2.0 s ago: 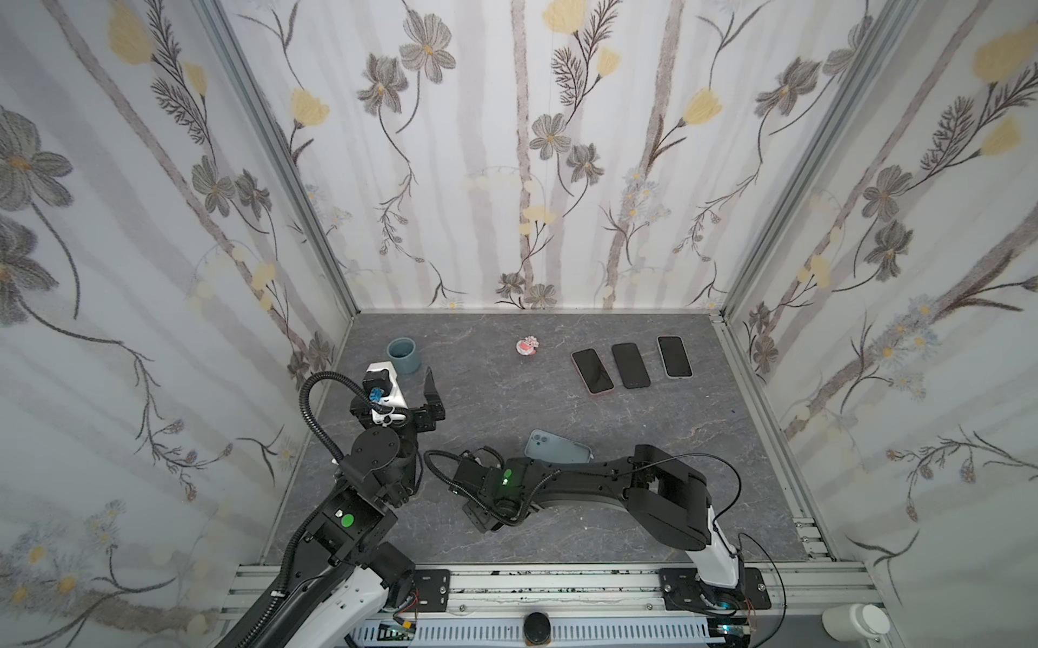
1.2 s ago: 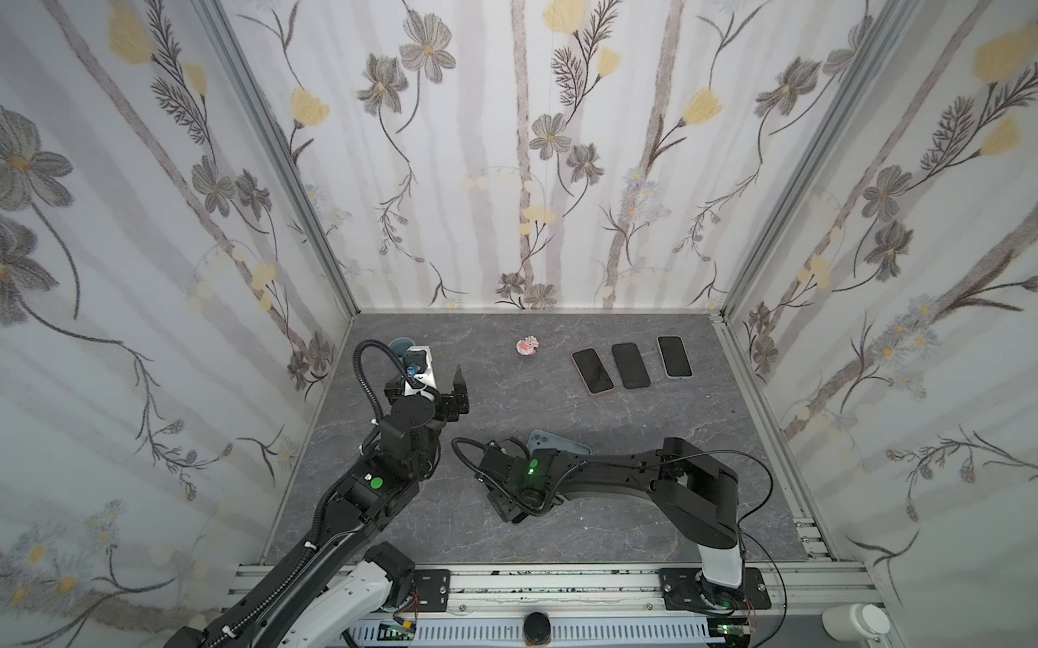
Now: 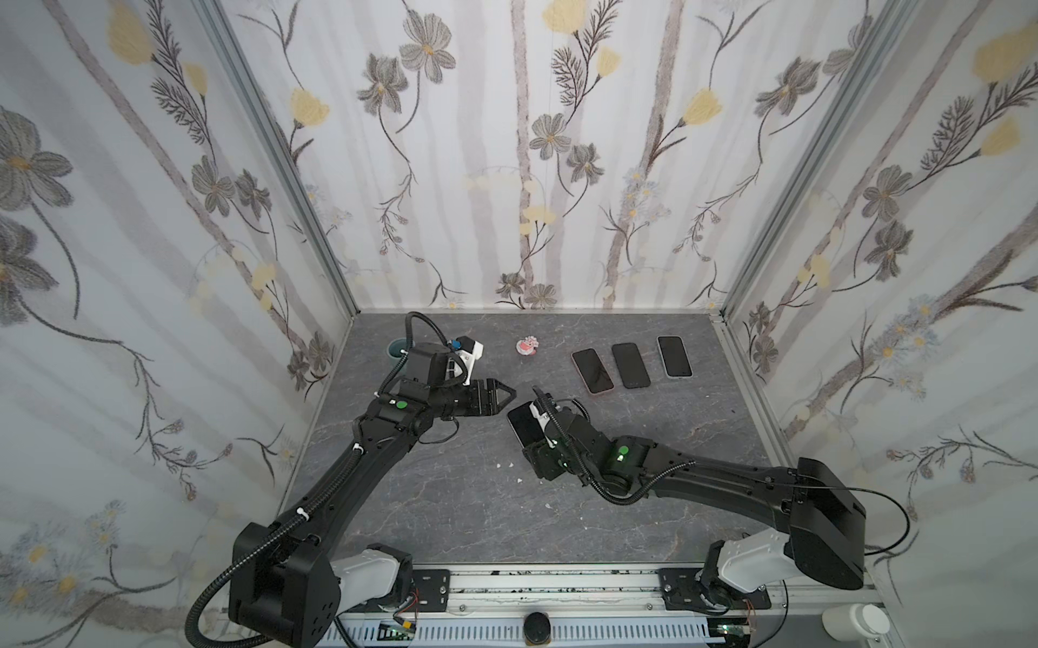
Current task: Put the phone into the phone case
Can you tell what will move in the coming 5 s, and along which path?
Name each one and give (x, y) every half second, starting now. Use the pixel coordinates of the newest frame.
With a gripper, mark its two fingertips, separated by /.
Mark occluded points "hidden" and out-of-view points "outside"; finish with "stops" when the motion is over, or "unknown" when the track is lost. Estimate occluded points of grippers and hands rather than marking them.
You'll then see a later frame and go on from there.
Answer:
black phone: (530, 431) (530, 423) (530, 416) (524, 388) (517, 353) (514, 330) (517, 331) (521, 337) (544, 335) (574, 350) (585, 393)
robot's left gripper: (493, 395)/(516, 394) (512, 409)/(523, 407) (518, 409)/(519, 409) (511, 382)/(513, 382) (497, 343)/(498, 343) (482, 322)/(483, 323) (480, 328)/(480, 329) (480, 329)/(480, 330) (455, 321)/(468, 323) (451, 331)/(470, 328) (485, 365)/(506, 360)
robot's right gripper: (525, 451)/(550, 437) (524, 441)/(549, 426) (521, 442)/(545, 427) (508, 419)/(545, 400) (539, 364)/(575, 356) (571, 353)/(584, 347) (547, 354)/(550, 347) (548, 354)/(548, 353) (566, 350)/(567, 349) (586, 357)/(587, 357) (594, 400)/(596, 401)

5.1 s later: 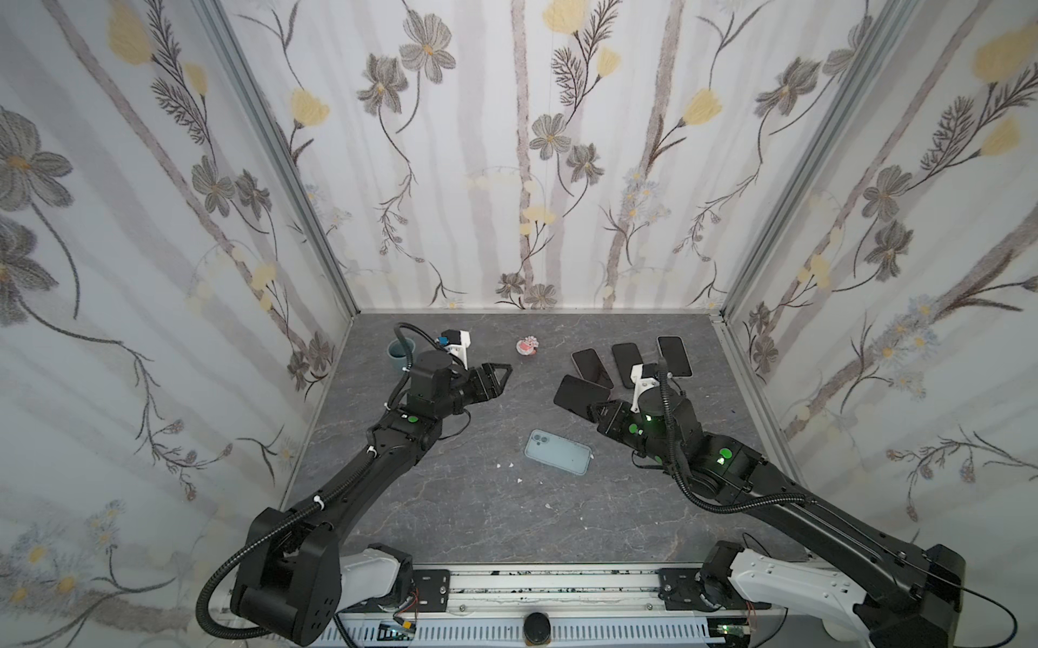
black phone: (586, 400) (584, 434) (558, 441) (555, 440) (552, 439) (549, 444) (546, 447) (545, 449) (546, 449) (548, 450) (553, 455)
robot's left gripper: (490, 372)/(511, 367) (528, 413)/(543, 410) (530, 426)/(544, 422) (529, 434)/(543, 428) (533, 443)/(546, 437) (533, 437)/(545, 430) (516, 448)/(530, 441) stops
robot's right gripper: (593, 405)/(595, 406) (588, 437)/(589, 438) (566, 442)/(568, 443) (568, 443)/(570, 444) (562, 442)/(564, 443) (561, 449)/(562, 450) (562, 452)/(564, 453) (562, 455)/(563, 456) (565, 456)/(566, 457) stops

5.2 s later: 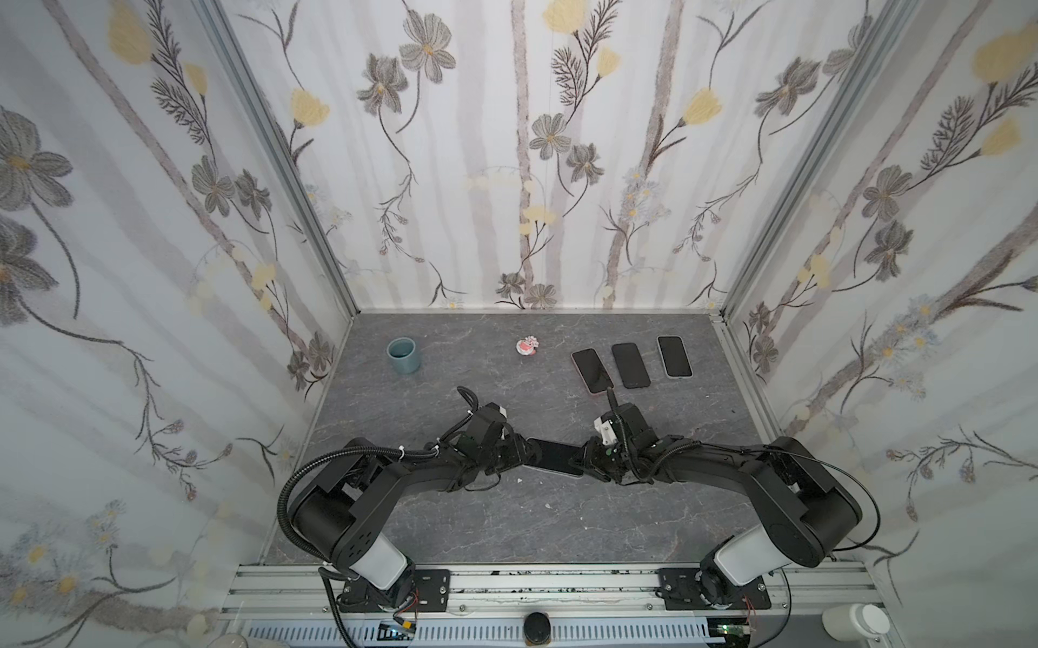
robot's left gripper: (518, 456)/(533, 450) (518, 456)/(533, 451) (529, 450)/(543, 448) (532, 458)/(543, 457) (532, 458)/(543, 457) (531, 457)/(542, 456) (531, 455)/(542, 454) (522, 430)/(539, 430) (476, 399)/(512, 405) (460, 401)/(500, 409) (453, 404)/(494, 411)
robot's right gripper: (571, 463)/(579, 468) (579, 461)/(594, 469) (597, 468)/(609, 474) (594, 473)/(596, 474) (594, 477)/(594, 477) (593, 479)/(594, 479) (588, 451)/(596, 453) (564, 427)/(590, 421) (563, 446)/(581, 412) (568, 466)/(578, 430) (566, 471)/(574, 436)

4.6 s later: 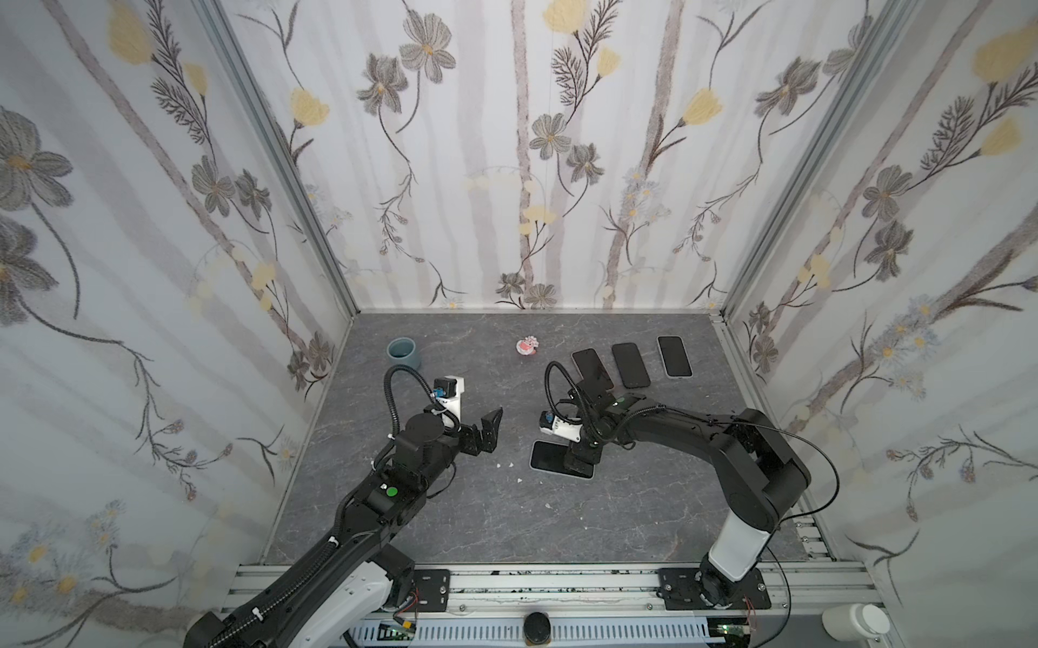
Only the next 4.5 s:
black phone: (563, 460) (563, 460) (562, 458) (560, 447) (546, 417) (542, 405) stops
light blue phone case: (563, 460) (563, 460) (562, 458) (560, 447) (546, 417) (542, 405) stops
robot's left gripper: (460, 402)/(500, 411) (451, 404)/(492, 411) (450, 407)/(491, 414) (449, 406)/(490, 411) (449, 404)/(490, 408) (419, 393)/(462, 386) (375, 410)/(417, 394) (381, 397)/(422, 387) stops
robot's right gripper: (568, 467)/(577, 431) (565, 470)/(574, 435) (568, 479)/(576, 445) (562, 462)/(574, 437) (535, 419)/(558, 407) (543, 394)/(579, 384) (658, 396)/(697, 401) (662, 404)/(700, 404) (671, 394)/(711, 398) (671, 394)/(711, 398)

